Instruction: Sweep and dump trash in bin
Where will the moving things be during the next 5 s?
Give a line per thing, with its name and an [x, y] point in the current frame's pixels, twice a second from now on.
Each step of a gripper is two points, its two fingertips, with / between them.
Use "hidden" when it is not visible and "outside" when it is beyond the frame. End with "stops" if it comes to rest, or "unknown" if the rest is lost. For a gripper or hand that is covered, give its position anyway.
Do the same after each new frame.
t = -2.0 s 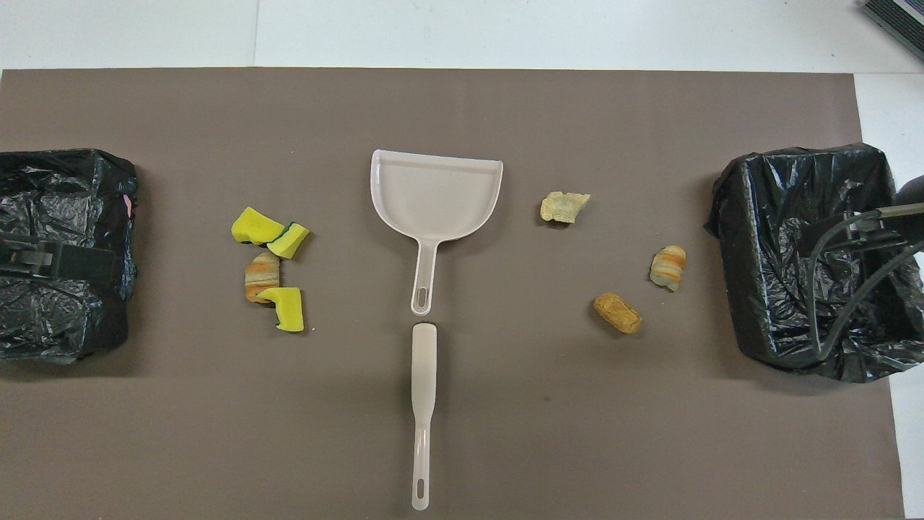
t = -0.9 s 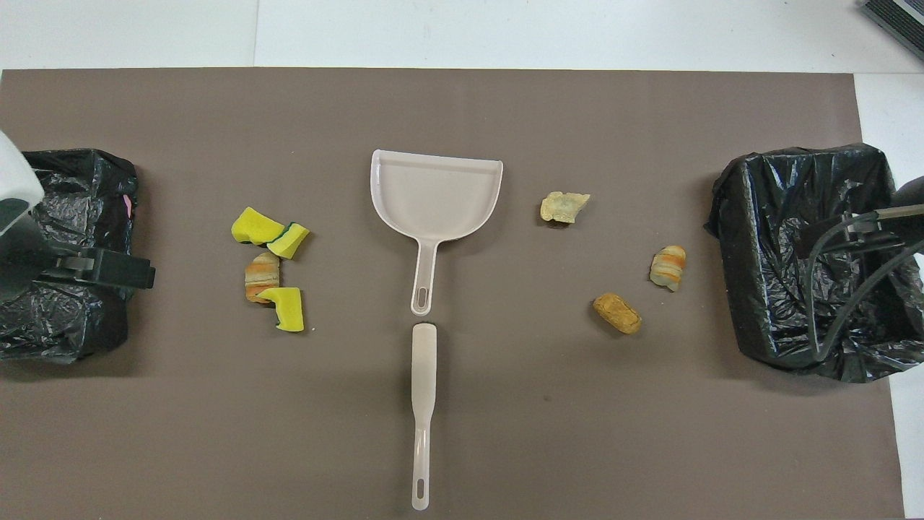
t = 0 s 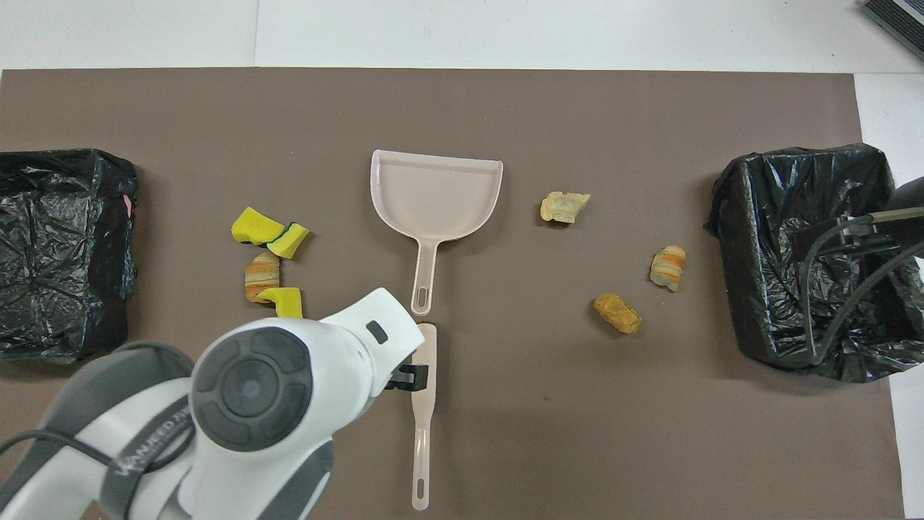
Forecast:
beige hand brush: [423, 410] [423, 410] [423, 410] [423, 410] [399, 405] [302, 360] [182, 270] [132, 224] [146, 222] stops
robot's left gripper: [400, 367]/[332, 360] [446, 427]/[389, 420] [450, 438]/[395, 432] [436, 435]/[408, 433] [408, 428]/[392, 427] [309, 388]/[291, 387] [184, 301]/[167, 300] [124, 251]/[108, 246] [140, 248]/[125, 243] stops
robot's right gripper: [875, 244]/[799, 251] [872, 247]/[796, 254] [871, 250]/[794, 257] [870, 254]/[794, 261] [865, 255]/[789, 263] [777, 250]/[705, 253] [646, 236]/[580, 235] [539, 241]/[478, 236] [467, 249]/[412, 245] [437, 271]/[396, 271] [437, 272]/[405, 272]

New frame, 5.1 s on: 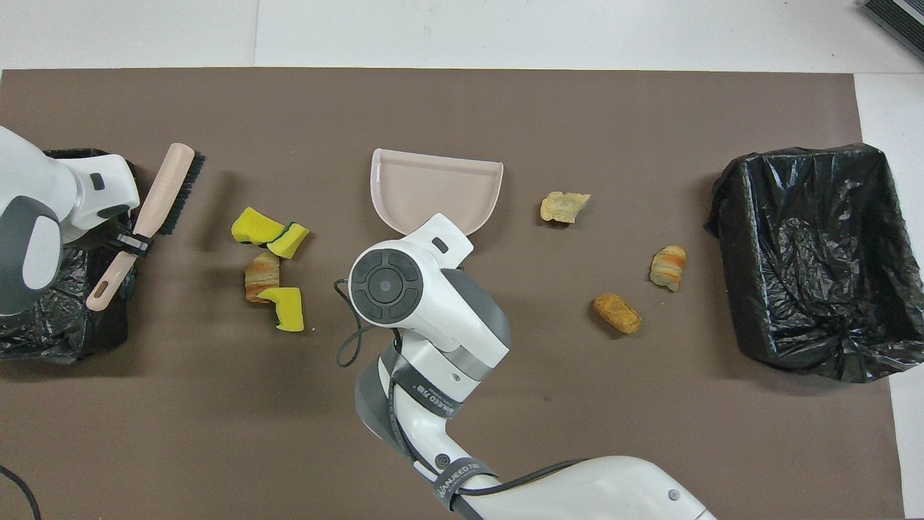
beige dustpan: [435, 208] [435, 204] [460, 201] [466, 224] [468, 239] [469, 261] [460, 271] [455, 276] [455, 276] [446, 292] [442, 308]
beige hand brush: [146, 222] [146, 222] [150, 227] [168, 241] [210, 260] [267, 287] [302, 293] [329, 295] [319, 309] [260, 390] [297, 381]
yellow-green sponge piece: [256, 225] [256, 225] [256, 225] [256, 225] [260, 227] [310, 243] [347, 243] [389, 243] [414, 247] [404, 260] [397, 277]
yellow-green sponge piece: [289, 240] [289, 240] [289, 240] [289, 240] [290, 240] [341, 238] [379, 237] [425, 238] [452, 243] [440, 256] [435, 273]
L-shaped yellow-green sponge piece: [284, 306] [284, 306] [284, 306] [284, 306] [284, 306] [314, 332] [318, 340] [316, 341] [316, 339] [316, 339] [325, 337]
striped croissant piece: [263, 277] [263, 277] [263, 277] [263, 277] [263, 277] [302, 296] [330, 305] [352, 310] stops
robot's left gripper: [140, 248]/[125, 242] [140, 248]/[125, 242] [146, 251]/[131, 247] [166, 264]/[151, 261] [210, 282]/[196, 280] [274, 309]/[259, 308] [295, 312]/[280, 311] [354, 319]/[340, 316] [328, 328]/[313, 328] [269, 401]/[252, 406] [308, 399]/[293, 402]
robot's right gripper: [435, 272]/[408, 272] [442, 264]/[423, 265] [494, 260]/[474, 266] [538, 265]/[523, 279] [546, 252]/[539, 271] [549, 255]/[548, 275] [533, 263]/[533, 282] [529, 264]/[529, 283] [528, 264]/[529, 283] [518, 273]/[520, 292] [516, 287]/[517, 305]

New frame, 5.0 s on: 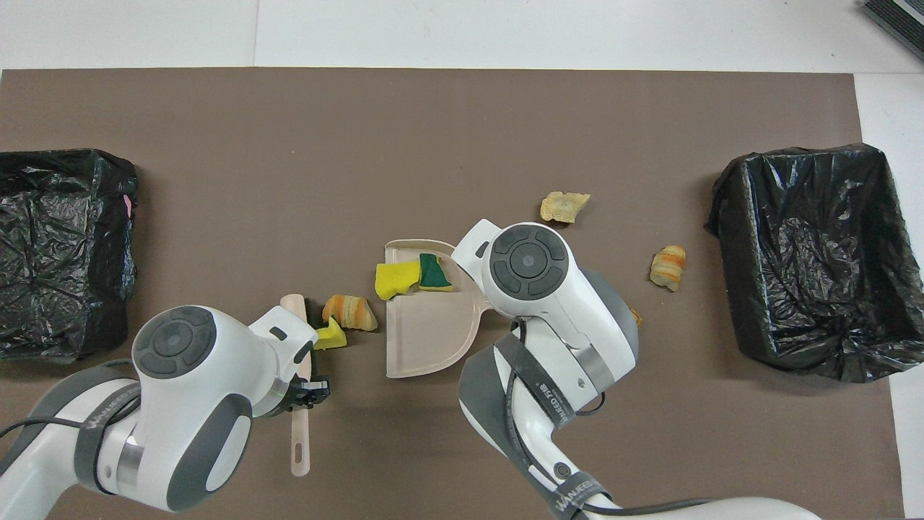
beige dustpan: [442, 308] [442, 308] [442, 308] [442, 308] [442, 308] [442, 308] [442, 308] [443, 309] [447, 309] [454, 300] [470, 279]
beige hand brush: [297, 381] [353, 367] [378, 348] [369, 334] [346, 328] [309, 320] [344, 375] [378, 392] [372, 375] [361, 358] [340, 335]
yellow-green sponge piece: [397, 277] [421, 285] [440, 293] [437, 296] [433, 298] [433, 298] [433, 298] [454, 304] [461, 305] [469, 296] [486, 277]
yellow-green sponge piece: [435, 273] [449, 275] [460, 274] [458, 274] [458, 274] [458, 274] [458, 274] [456, 272] [461, 272] [470, 263] [488, 243]
L-shaped yellow-green sponge piece: [325, 337] [384, 338] [410, 331] [397, 321] [385, 321] [377, 322] [378, 323] [411, 334] [414, 329] [420, 318] [433, 296]
striped croissant piece: [349, 312] [394, 312] [418, 312] [408, 314] [403, 318] [403, 318] [403, 318] [437, 337] [444, 338] [450, 330] [463, 312]
robot's left gripper: [308, 399]/[293, 402] [358, 386]/[344, 384] [397, 372]/[382, 372] [377, 354]/[362, 358] [376, 348]/[361, 352] [321, 338]/[306, 342] [348, 395]/[333, 396] [384, 415]/[369, 414] [381, 396]/[366, 397] [385, 378]/[370, 380] [350, 355]/[333, 357]
robot's right gripper: [516, 287]/[517, 305] [516, 286]/[518, 305] [517, 286]/[518, 305] [517, 286]/[518, 305] [517, 286]/[519, 305] [517, 286]/[519, 305] [517, 287]/[519, 305] [517, 287]/[519, 306] [525, 289]/[527, 308] [526, 288]/[527, 307] [549, 269]/[550, 288]

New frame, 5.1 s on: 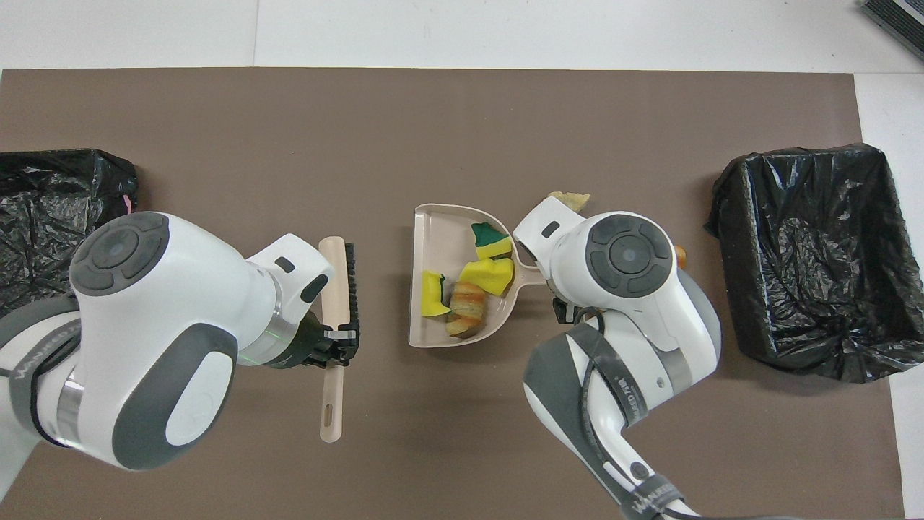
beige dustpan: [472, 276] [553, 251] [653, 231] [773, 232] [871, 256] [896, 259] [906, 265] [915, 273] [919, 269] [917, 265] [914, 260]
beige hand brush: [336, 332] [377, 363] [408, 390] [420, 391] [419, 392] [424, 403] stops
yellow-green sponge piece: [488, 274] [566, 251] [666, 234] [785, 236] [882, 252] [896, 249] [876, 258] [861, 292] [853, 295] stops
yellow-green sponge piece: [491, 240] [569, 214] [669, 195] [788, 196] [882, 211] [884, 213] [881, 221] [900, 223] [907, 222] [902, 222] [879, 230]
L-shaped yellow-green sponge piece: [435, 293] [509, 271] [608, 252] [726, 252] [827, 269] [828, 268] [796, 255] [788, 251] stops
striped croissant piece: [465, 309] [542, 287] [639, 268] [754, 270] [855, 285] [873, 285] [823, 282] [808, 282] stops
robot's left gripper: [345, 356]/[328, 358] [373, 384]/[356, 385] [420, 416]/[405, 415] [432, 411]/[417, 412] [430, 413]/[415, 414] [435, 412]/[407, 414] [429, 385]/[391, 390] [351, 315]/[308, 324] [270, 298]/[227, 303] [198, 298]/[154, 301] [155, 263]/[85, 267]
robot's right gripper: [557, 264]/[557, 284] [639, 237]/[640, 258] [748, 218]/[748, 239] [885, 227]/[885, 248] outside outside outside outside outside outside outside

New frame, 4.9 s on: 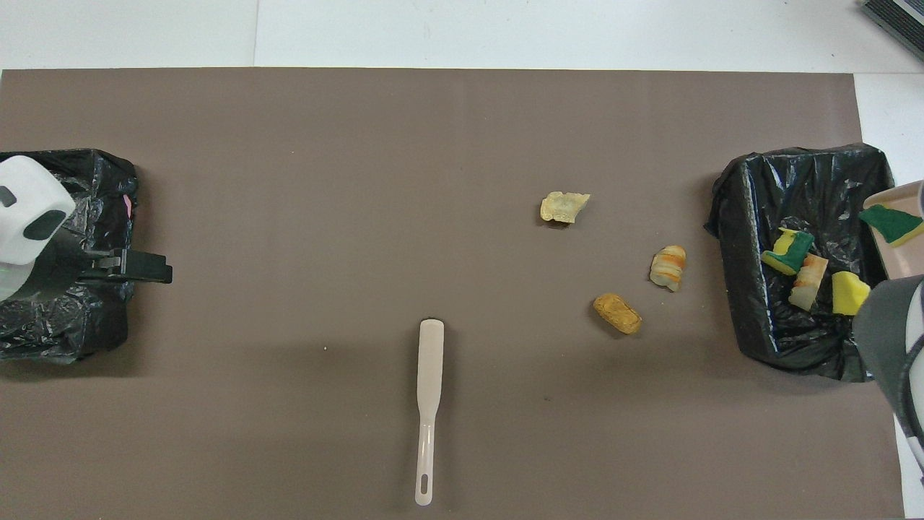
beige dustpan: [914, 260] [913, 260] [873, 258] [789, 244] [708, 212] [621, 192] [510, 200] [460, 209] [441, 214] stops
yellow-green sponge piece: [892, 224] [846, 246] [832, 253] [832, 253] hidden [832, 253] stops
robot's left gripper: [166, 274]/[99, 278] [119, 249]/[43, 254] [109, 234]/[31, 239] [94, 279]/[9, 283] [94, 278]/[9, 283] [94, 277]/[8, 282] [94, 277]/[9, 282] [95, 275]/[9, 280] [99, 269]/[14, 274] [110, 240]/[25, 243] [224, 189]/[151, 188]
robot's right gripper: outside outside outside [906, 237]/[907, 262] [821, 239]/[809, 260] [695, 256]/[676, 267] [542, 274]/[522, 278] [444, 283]/[425, 284] [454, 261]/[411, 260] [480, 263]/[419, 259] [472, 356]/[410, 346]

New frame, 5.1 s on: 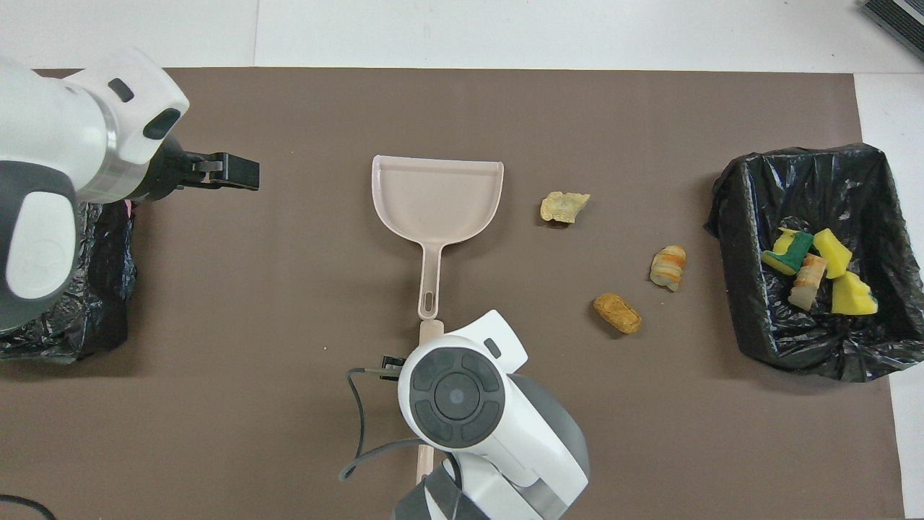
beige dustpan: [436, 215] [436, 215] [436, 215] [436, 215] [436, 215] [432, 196] [379, 195] [340, 222] [340, 239] [352, 245] [396, 253]
beige hand brush: [429, 406] [429, 406] [429, 406] [429, 406] [440, 405] [511, 388] [603, 348] [685, 313] [695, 310] [646, 325] [601, 339]
striped croissant piece: [667, 267] [667, 267] [667, 267] [667, 267] [667, 267] [667, 267] [667, 267] [667, 267] [650, 269] [614, 273] [582, 282]
golden-brown nugget: [616, 312] [616, 312] [616, 312] [616, 312] [616, 312] [616, 312] [616, 312] [616, 312] [613, 312] [605, 313] [573, 319]
robot's left gripper: [255, 179]/[186, 178] [399, 184]/[339, 181] [446, 230]/[391, 222] [454, 261]/[401, 257] [450, 278]/[406, 274] [420, 269]/[402, 265] [321, 259]/[307, 247] [244, 266]/[237, 248] [249, 273]/[244, 254] [258, 278]/[253, 260] [320, 292]/[315, 274]
robot's right gripper: [469, 379]/[408, 368] [464, 423]/[408, 414] [456, 446]/[408, 440] [447, 443]/[411, 438] [441, 439]/[426, 437] [512, 426]/[496, 422] [602, 380]/[585, 376] [711, 335]/[694, 333] [723, 341]/[707, 341] [662, 350]/[647, 351] [595, 368]/[581, 365]

